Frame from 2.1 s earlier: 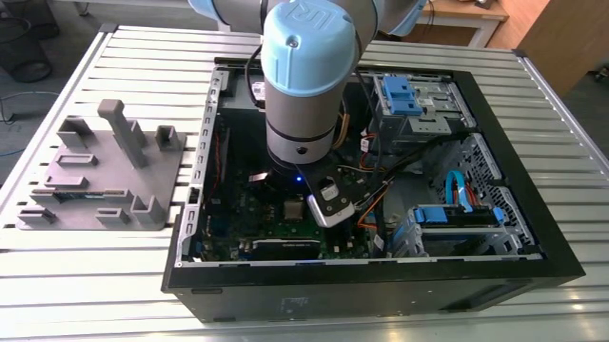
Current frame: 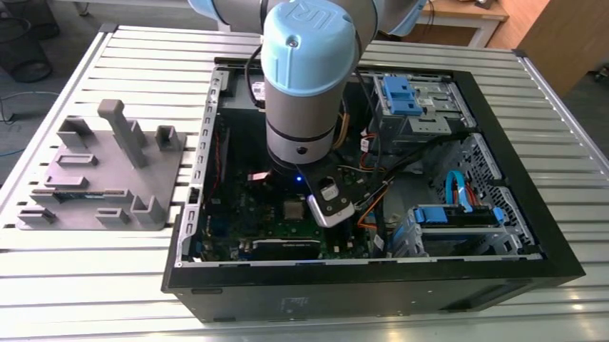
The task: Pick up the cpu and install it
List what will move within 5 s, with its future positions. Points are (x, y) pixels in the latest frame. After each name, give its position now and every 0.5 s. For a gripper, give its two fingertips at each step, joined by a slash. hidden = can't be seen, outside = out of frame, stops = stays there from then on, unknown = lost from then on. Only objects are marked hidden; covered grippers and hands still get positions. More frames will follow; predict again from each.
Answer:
gripper: (315, 225)/(286, 226) (315, 222)/(286, 224) (315, 222)/(286, 223) (313, 222)/(289, 223) (307, 223)/(295, 224) (301, 223)/(300, 223) stops

